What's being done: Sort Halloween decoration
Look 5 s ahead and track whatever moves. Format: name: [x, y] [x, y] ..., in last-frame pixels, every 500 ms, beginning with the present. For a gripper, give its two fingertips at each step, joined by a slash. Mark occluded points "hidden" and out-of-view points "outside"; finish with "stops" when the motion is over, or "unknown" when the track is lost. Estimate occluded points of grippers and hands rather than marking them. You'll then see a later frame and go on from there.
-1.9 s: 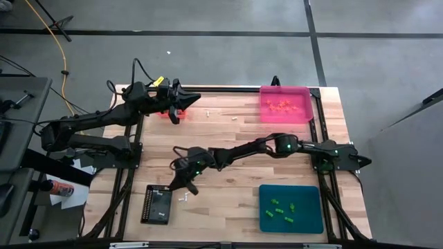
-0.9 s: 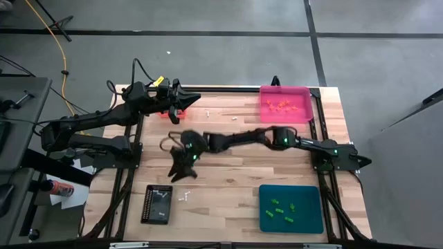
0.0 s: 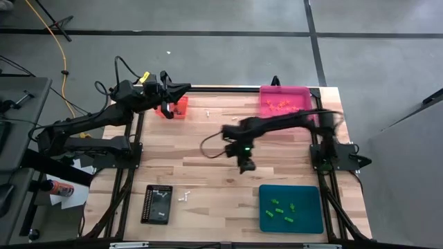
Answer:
robot's left gripper: [191, 85]/[191, 85] [198, 98]/[198, 98] [211, 125]/[211, 125] [212, 124]/[212, 124] [212, 124]/[212, 124] [213, 119]/[213, 119] [201, 109]/[201, 109] stops
robot's right gripper: [240, 174]/[238, 168] [238, 139]/[239, 133] [232, 129]/[233, 121] [233, 123]/[233, 123] [233, 123]/[233, 123] [233, 123]/[233, 123] [234, 118]/[234, 118] [234, 122]/[234, 118] [235, 122]/[235, 118] [236, 124]/[236, 121] [236, 126]/[236, 126]

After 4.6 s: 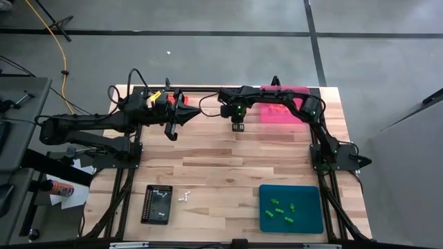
small white bone: hidden hidden hidden [233, 140] [224, 130] [215, 130] [211, 140] [189, 173] [166, 194] [160, 201] [159, 206]
robot's left gripper: [201, 110]/[201, 110] [201, 110]/[201, 110] [202, 111]/[202, 111] [203, 112]/[203, 112] [206, 120]/[206, 120] [207, 120]/[207, 120] [207, 112]/[207, 112] [204, 106]/[204, 106] stops
robot's right gripper: [236, 124]/[236, 123] [236, 127]/[236, 127] [239, 144]/[239, 144] [246, 153]/[246, 153] [221, 126]/[221, 126] [220, 123]/[220, 123] [215, 133]/[215, 133] [190, 169]/[190, 169] [164, 198]/[164, 198] [161, 199]/[161, 194] [165, 195]/[164, 188]

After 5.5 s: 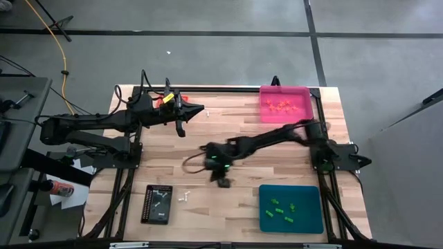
robot's left gripper: [204, 107]/[204, 107] [204, 108]/[204, 108] [205, 117]/[205, 117] [201, 117]/[201, 117] [197, 120]/[197, 120] [199, 125]/[199, 125] [198, 140]/[198, 141] [183, 177]/[182, 181] [191, 192]/[193, 199] [187, 190]/[190, 197] [187, 190]/[190, 196]
robot's right gripper: [208, 182]/[208, 181] [238, 155]/[238, 155] [225, 126]/[225, 126] [225, 120]/[225, 120] [225, 122]/[225, 122] [225, 122]/[225, 122] [226, 124]/[226, 124] [228, 125]/[228, 125] [235, 132]/[235, 132] stops

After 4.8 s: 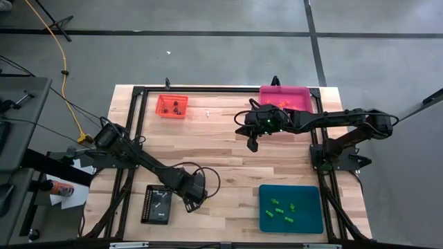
small white bone: hidden hidden hidden hidden [206, 133] [199, 131] [197, 129] hidden hidden hidden [155, 209]
robot's left gripper: [188, 189]/[191, 196] [186, 190]/[188, 196] [186, 192]/[186, 192] [191, 179]/[191, 180] [209, 140]/[210, 140] [198, 130]/[198, 130] [198, 130]/[198, 130] [191, 162]/[191, 162] [156, 204]/[156, 204] [151, 208]/[151, 208] [152, 204]/[150, 209]

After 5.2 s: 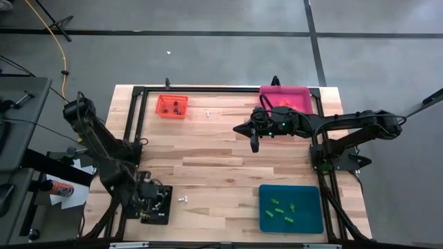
robot's left gripper: [149, 197]/[147, 205] [181, 136]/[182, 143] [194, 133]/[194, 133] [194, 134]/[194, 134] [188, 173]/[188, 173] [186, 191]/[186, 191] [189, 198]/[184, 200] [190, 199]/[185, 201] [191, 197]/[188, 198] [190, 197]/[190, 197] [189, 184]/[189, 184]

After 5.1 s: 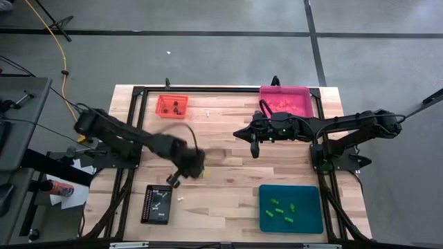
small white bone: hidden [206, 133] [203, 130] [201, 134] hidden hidden hidden [158, 209] stops
robot's left gripper: [192, 177]/[192, 177] [207, 136]/[207, 136] [205, 127]/[205, 127] [191, 159]/[191, 159] [158, 203]/[158, 203] [156, 209]/[156, 209] [158, 204]/[156, 210] [186, 143]/[188, 150] [205, 128]/[205, 128] [206, 129]/[206, 129] [211, 111]/[211, 111]
robot's right gripper: [234, 134]/[234, 134] [234, 135]/[234, 135] [231, 134]/[231, 134] [232, 136]/[232, 136] [234, 136]/[234, 136] [234, 134]/[234, 134] [235, 135]/[235, 135] [234, 135]/[234, 135] [233, 133]/[233, 133] [232, 132]/[232, 132] [233, 122]/[233, 122]

